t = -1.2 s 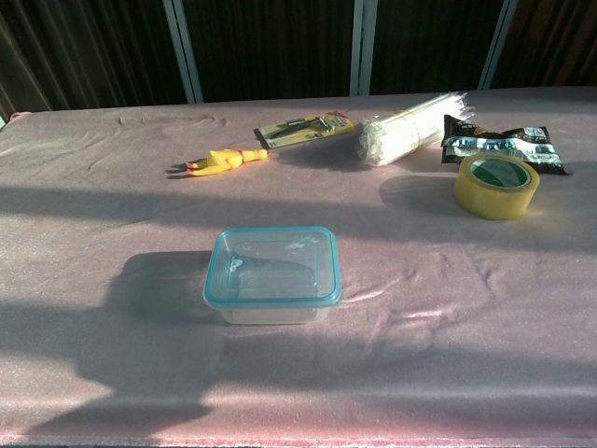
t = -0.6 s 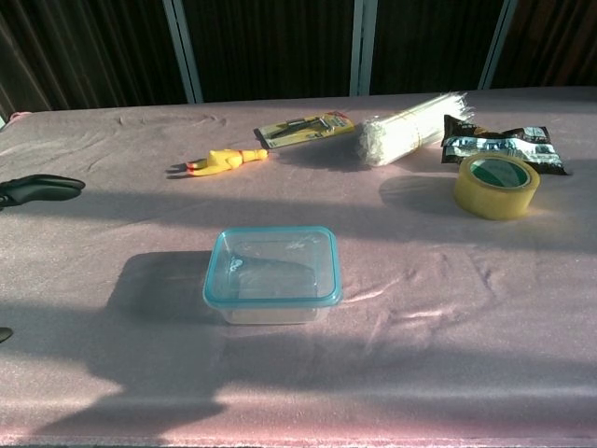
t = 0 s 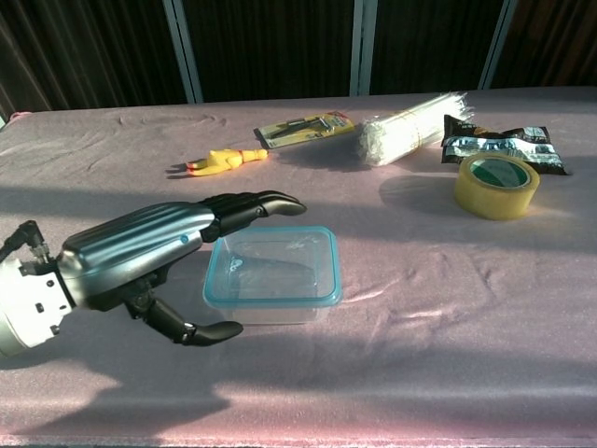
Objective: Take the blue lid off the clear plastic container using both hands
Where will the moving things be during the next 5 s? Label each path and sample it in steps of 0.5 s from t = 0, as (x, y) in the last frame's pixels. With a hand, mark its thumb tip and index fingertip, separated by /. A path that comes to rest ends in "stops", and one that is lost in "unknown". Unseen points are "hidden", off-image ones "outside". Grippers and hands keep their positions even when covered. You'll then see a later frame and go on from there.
blue plastic lid: (272, 266) (272, 266) (271, 264) (302, 276) (327, 286) (333, 290) (331, 290) (331, 290) (332, 289) (332, 287) (329, 284)
clear plastic container: (272, 278) (272, 278) (271, 276) (301, 289) (326, 299) stops
left robot hand: (241, 328)/(304, 209) (257, 323)/(312, 226) (251, 317)/(298, 230) (282, 331)/(326, 232) (305, 342)/(351, 238) (310, 345)/(357, 242) (309, 345)/(354, 242) (309, 346)/(354, 243) (308, 346)/(354, 244) (306, 348)/(352, 247) (299, 349)/(346, 246)
right robot hand: outside outside outside (576, 291)/(535, 197) (476, 339)/(422, 271) (407, 356)/(377, 305) (382, 342)/(375, 310) (385, 340)/(379, 309) (388, 334)/(383, 302) (389, 322)/(384, 288) (385, 299)/(378, 264)

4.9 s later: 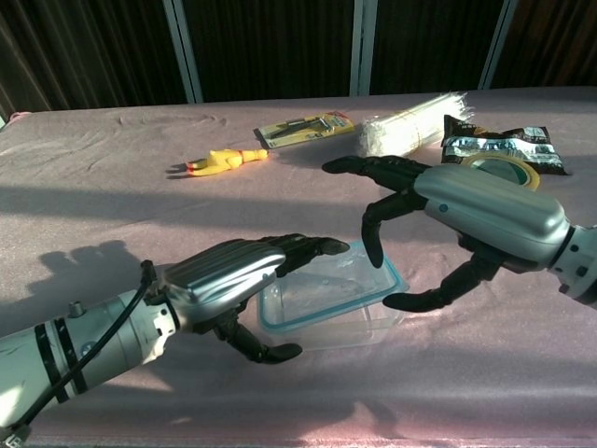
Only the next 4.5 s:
blue plastic lid: (330, 285) (326, 282) (325, 279) (322, 262) (323, 265) (320, 256) (341, 206) (392, 177) (414, 208) (410, 233)
left robot hand: (300, 349)/(347, 247) (295, 350)/(343, 244) (291, 350)/(342, 244) (287, 352)/(343, 242) (283, 350)/(339, 238) (281, 345)/(336, 233) (278, 314)/(330, 200) (241, 271)/(285, 161) (189, 256)/(228, 152) (68, 263)/(96, 161)
right robot hand: (384, 301)/(378, 266) (386, 290)/(378, 256) (384, 282)/(376, 249) (380, 241)/(375, 222) (380, 260)/(373, 235) (373, 245)/(381, 234) (392, 202)/(402, 189) (436, 186)/(447, 175) (464, 230)/(427, 171) outside

